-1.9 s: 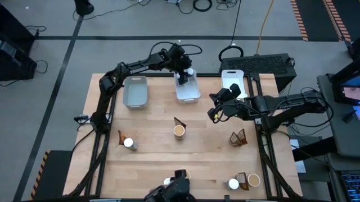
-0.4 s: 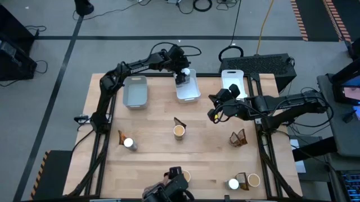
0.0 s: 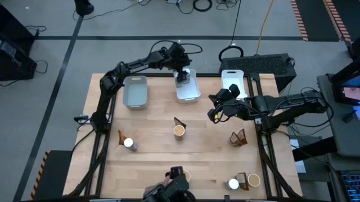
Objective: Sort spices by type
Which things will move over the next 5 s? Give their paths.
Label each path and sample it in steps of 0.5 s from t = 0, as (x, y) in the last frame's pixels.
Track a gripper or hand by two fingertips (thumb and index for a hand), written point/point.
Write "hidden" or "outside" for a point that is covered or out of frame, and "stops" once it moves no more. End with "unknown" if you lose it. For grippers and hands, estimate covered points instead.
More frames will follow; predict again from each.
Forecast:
hand on the left: (164, 189)/(169, 175) (158, 196)/(163, 186) (154, 199)/(159, 191) (153, 198)/(158, 190) (151, 198)/(157, 189) outside outside outside outside outside outside
robot's left gripper: (186, 65)/(188, 73) (182, 75)/(182, 79) (182, 82)/(182, 82) (180, 79)/(180, 79) (180, 78)/(180, 78) (176, 77)/(176, 77) (162, 81)/(162, 81) (155, 83)/(155, 83) (155, 83)/(155, 83) (160, 95)/(160, 95) (166, 124)/(166, 124)
robot's right gripper: (209, 96)/(209, 96) (209, 96)/(209, 96) (209, 97)/(209, 97) (209, 98)/(209, 98) (209, 98)/(209, 98) (205, 97)/(205, 97) (203, 94)/(203, 94) (200, 96)/(200, 96) (198, 96)/(198, 96) (197, 93)/(197, 93) (201, 116)/(201, 116)

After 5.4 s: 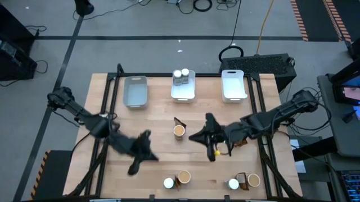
white-capped spice jar: (170, 183) (170, 183) (170, 183) (170, 183) (170, 183) (169, 182) (168, 181) (168, 150) (168, 113) (169, 86) (175, 78)
robot's left gripper: (158, 162)/(158, 162) (155, 184)/(155, 185) (162, 178)/(160, 185) (171, 176)/(165, 192) (174, 179)/(168, 195) (175, 178)/(169, 191) (173, 179)/(169, 188) (167, 150)/(165, 160) (169, 105)/(171, 114) (169, 76)/(170, 84) (177, 73)/(177, 80)
robot's right gripper: (189, 140)/(189, 140) (189, 158)/(189, 158) (190, 159)/(190, 159) (191, 159)/(191, 159) (193, 163)/(193, 163) (193, 163)/(193, 163) (192, 162)/(192, 162) (188, 155)/(188, 155) (191, 124)/(191, 124) (191, 93)/(191, 93) (194, 78)/(194, 78)

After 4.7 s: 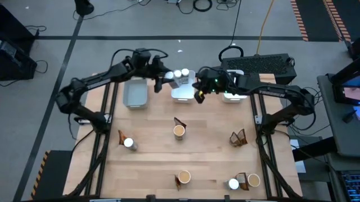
hand on the left: outside (150, 201)/(155, 195) outside (146, 199)/(150, 190) (146, 198)/(151, 189) (148, 197)/(153, 186) (148, 196)/(155, 185) (147, 194)/(156, 185) (146, 190)/(155, 185) (144, 189)/(153, 186) (141, 195)/(143, 191)
robot's left gripper: (173, 73)/(174, 80) (179, 71)/(180, 78) (179, 74)/(179, 80) (177, 78)/(177, 85) (178, 79)/(177, 86) (179, 78)/(178, 85) (177, 77)/(176, 85) (176, 77)/(176, 85) (177, 76)/(176, 85) (176, 69)/(176, 80) (171, 70)/(174, 80)
robot's right gripper: (192, 85)/(193, 85) (195, 76)/(195, 76) (197, 73)/(197, 73) (196, 74)/(196, 74) (196, 75)/(196, 75) (196, 75)/(196, 75) (197, 76)/(197, 76) (197, 76)/(197, 76) (196, 76)/(196, 76) (196, 79)/(196, 79) (192, 89)/(192, 89)

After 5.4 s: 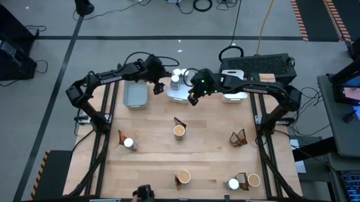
white-capped spice jar: (232, 184) (232, 184) (232, 184) (232, 184) (232, 184) (232, 184) (232, 184) (232, 184) (230, 183) (225, 180) (216, 173)
brown spice pouch: (242, 181) (242, 181) (242, 181) (242, 181) (242, 181) (242, 181) (242, 181) (242, 181) (238, 176) (233, 172) (227, 166)
robot's left gripper: (162, 76)/(165, 85) (163, 85)/(165, 92) (169, 89)/(170, 97) (172, 89)/(173, 96) (171, 84)/(172, 92) (180, 93)/(179, 101) (193, 109)/(192, 118) (192, 122)/(193, 132) (190, 130)/(191, 140) (188, 134)/(188, 144) (186, 138)/(186, 148)
robot's right gripper: (188, 92)/(188, 92) (187, 91)/(187, 91) (188, 91)/(188, 91) (188, 90)/(188, 90) (188, 90)/(188, 90) (203, 122)/(203, 122) (223, 174)/(223, 174) (241, 200)/(241, 200) (235, 192)/(235, 192) (228, 185)/(228, 185) (217, 173)/(217, 173)

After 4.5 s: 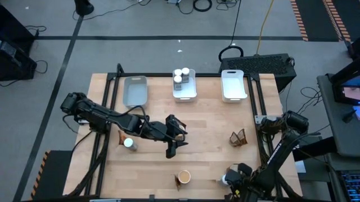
white-capped spice jar: (225, 180) (216, 173) (211, 168) stops
brown spice pouch: (233, 172) (227, 166) (222, 161) stops
robot's left gripper: (188, 134)/(188, 144) (186, 138)/(186, 148) (187, 142)/(187, 152) (201, 150)/(200, 161) (208, 162)/(207, 172) (215, 166)/(211, 175) (216, 161)/(212, 174) (217, 160)/(212, 175) (217, 162)/(211, 176) (216, 163)/(212, 175) (216, 165)/(212, 176)
robot's right gripper: (228, 185)/(228, 185) (217, 173)/(217, 173) (216, 178)/(216, 178) (219, 158)/(219, 158) (224, 151)/(224, 151) stops

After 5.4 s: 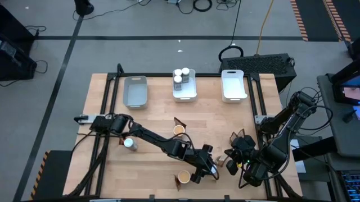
white-capped spice jar: (210, 169) (206, 140) (198, 106) (191, 80) (189, 80) (187, 80) stops
hand on the left: outside outside outside outside outside (156, 198)/(158, 189) (155, 198)/(158, 187) (155, 198)/(159, 187) (156, 198)/(160, 186) (157, 198)/(163, 185) (157, 198)/(165, 185)
robot's left gripper: (216, 166)/(212, 175) (215, 147)/(213, 157) (201, 90)/(202, 99) (190, 70)/(191, 77) (191, 73)/(192, 79) (188, 72)/(189, 79) (187, 72)/(188, 79) (187, 72)/(188, 79) (186, 75)/(187, 81) stops
robot's right gripper: (225, 151)/(225, 151) (225, 151)/(225, 151) (223, 147)/(223, 147) (219, 134)/(219, 134) (216, 126)/(216, 126) (216, 126)/(216, 126) (216, 127)/(216, 127) (215, 127)/(215, 127) stops

